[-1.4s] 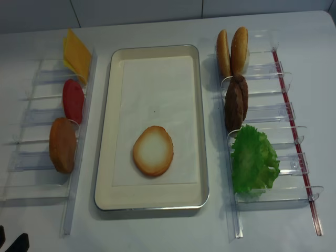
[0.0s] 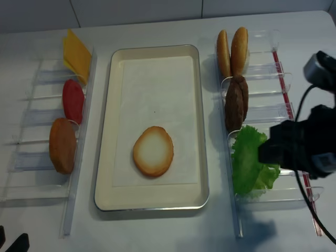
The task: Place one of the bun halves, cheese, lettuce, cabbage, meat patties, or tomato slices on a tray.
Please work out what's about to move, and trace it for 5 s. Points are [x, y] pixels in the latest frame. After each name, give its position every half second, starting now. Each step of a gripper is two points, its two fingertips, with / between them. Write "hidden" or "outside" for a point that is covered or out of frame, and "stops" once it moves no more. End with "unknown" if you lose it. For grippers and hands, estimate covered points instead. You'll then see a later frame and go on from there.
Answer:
round green lettuce leaf: [247, 160] [247, 160] [215, 150] [145, 142] [140, 149] [147, 152] [151, 150] stops
right gripper: [259, 156]/[264, 157] [250, 153]/[253, 154] [214, 141]/[218, 142] [143, 133]/[146, 134] [143, 140]/[147, 140] [155, 145]/[159, 144] [156, 147]/[173, 139] [158, 127]/[185, 112] outside outside outside

